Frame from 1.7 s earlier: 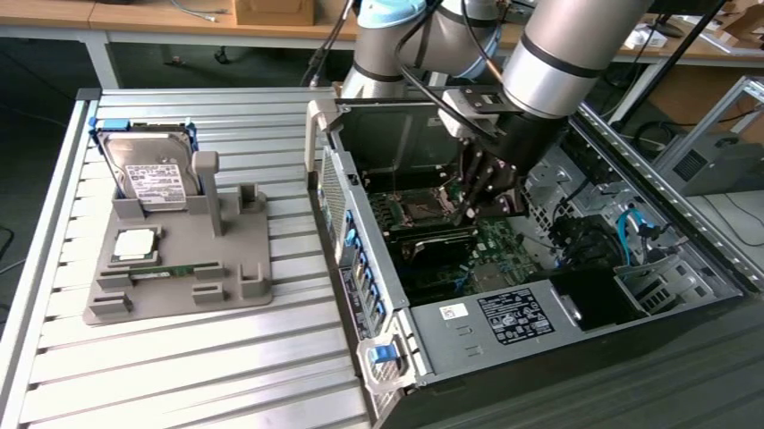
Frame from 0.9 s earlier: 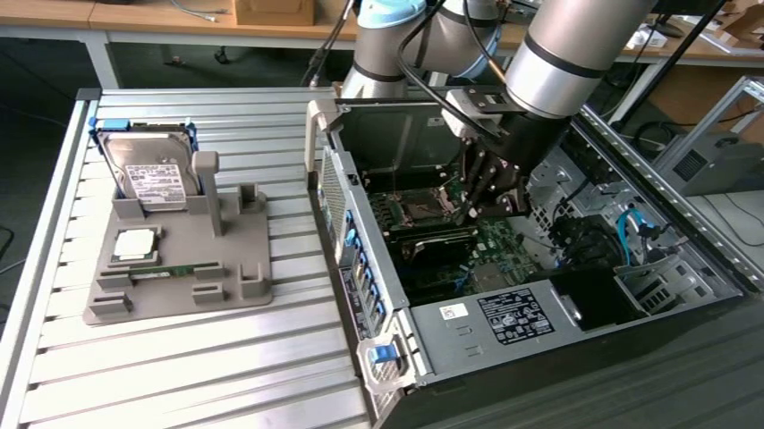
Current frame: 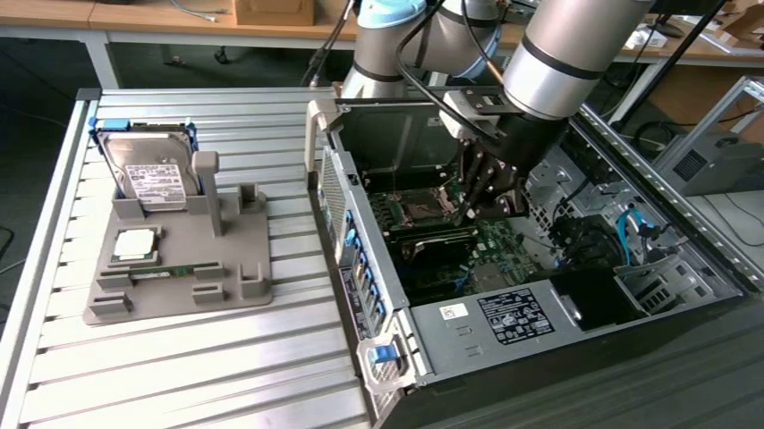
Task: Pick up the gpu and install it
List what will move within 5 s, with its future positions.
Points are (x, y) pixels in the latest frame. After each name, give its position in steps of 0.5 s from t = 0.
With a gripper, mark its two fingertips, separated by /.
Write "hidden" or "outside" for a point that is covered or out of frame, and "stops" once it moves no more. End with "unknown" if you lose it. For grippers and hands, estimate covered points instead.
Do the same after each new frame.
gripper: (462, 221)/(462, 222) (451, 223)/(451, 224) (443, 225)/(443, 225) (436, 226)/(436, 226) (430, 228)/(431, 228) (427, 230)/(427, 231) (424, 233)/(424, 233) (422, 235)/(422, 235) stops

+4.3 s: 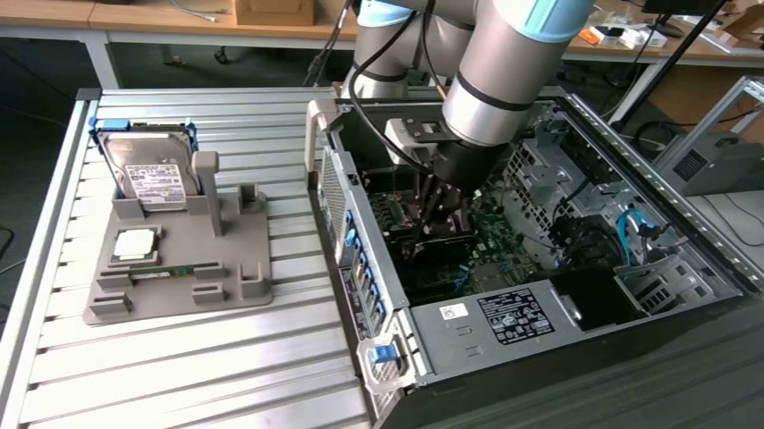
gripper: (419, 237)/(419, 237) (418, 238)/(418, 238) (417, 239)/(417, 239) (417, 240)/(417, 240) (417, 241)/(417, 242) (416, 242)/(416, 243) (416, 243)/(416, 244) (418, 238)/(418, 239) (425, 236)/(425, 236) (439, 233)/(439, 234) (452, 232)/(453, 232)

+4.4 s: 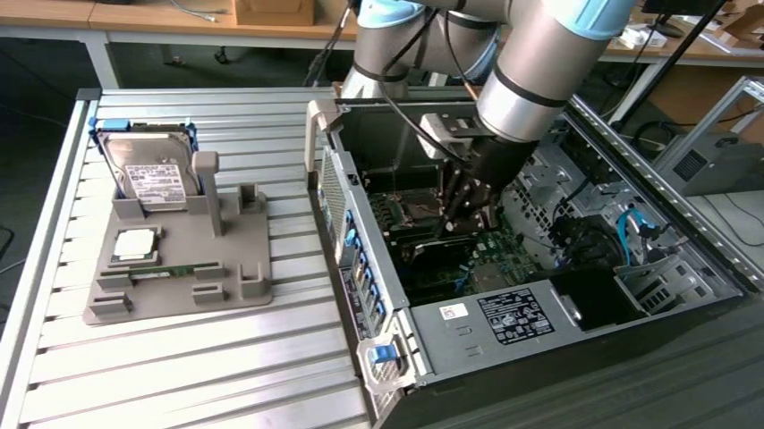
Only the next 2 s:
gripper: (436, 234)/(436, 234) (450, 232)/(450, 232) (463, 230)/(463, 230) (470, 228)/(470, 229) (475, 221)/(475, 222)

